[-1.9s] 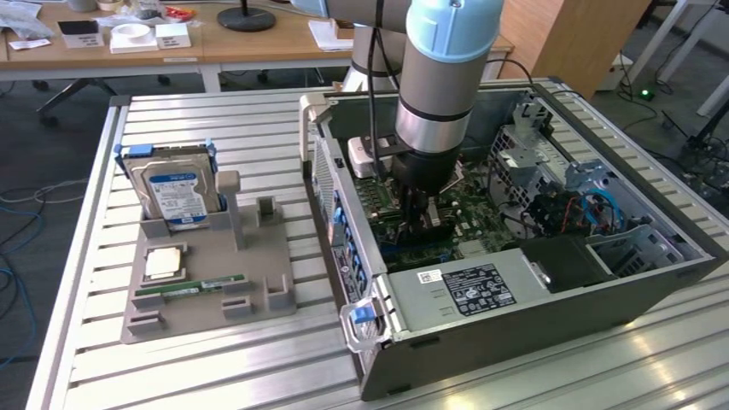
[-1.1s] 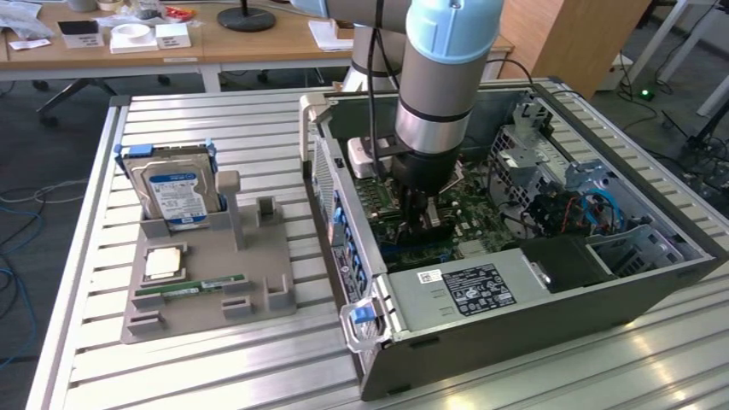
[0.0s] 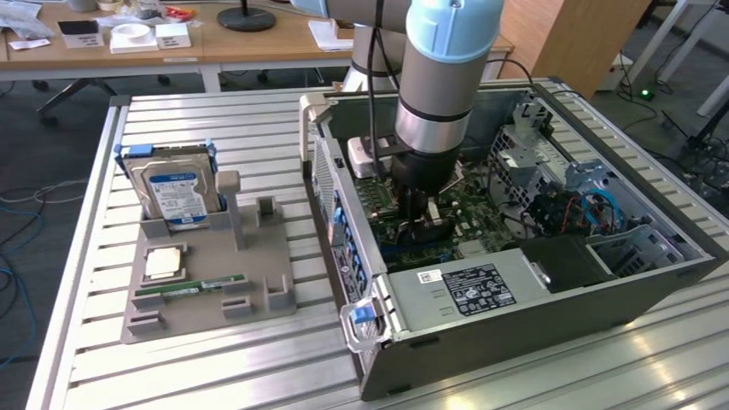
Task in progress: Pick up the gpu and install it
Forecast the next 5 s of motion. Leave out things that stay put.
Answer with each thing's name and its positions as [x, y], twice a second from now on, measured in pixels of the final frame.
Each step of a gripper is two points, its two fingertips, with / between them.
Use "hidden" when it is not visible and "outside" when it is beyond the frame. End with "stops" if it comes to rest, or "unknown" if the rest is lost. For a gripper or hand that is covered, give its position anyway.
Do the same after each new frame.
gripper: [403, 220]/[412, 242] [404, 217]/[413, 240] [404, 214]/[414, 237] [406, 209]/[415, 232] [407, 204]/[417, 227] [408, 199]/[418, 222] stops

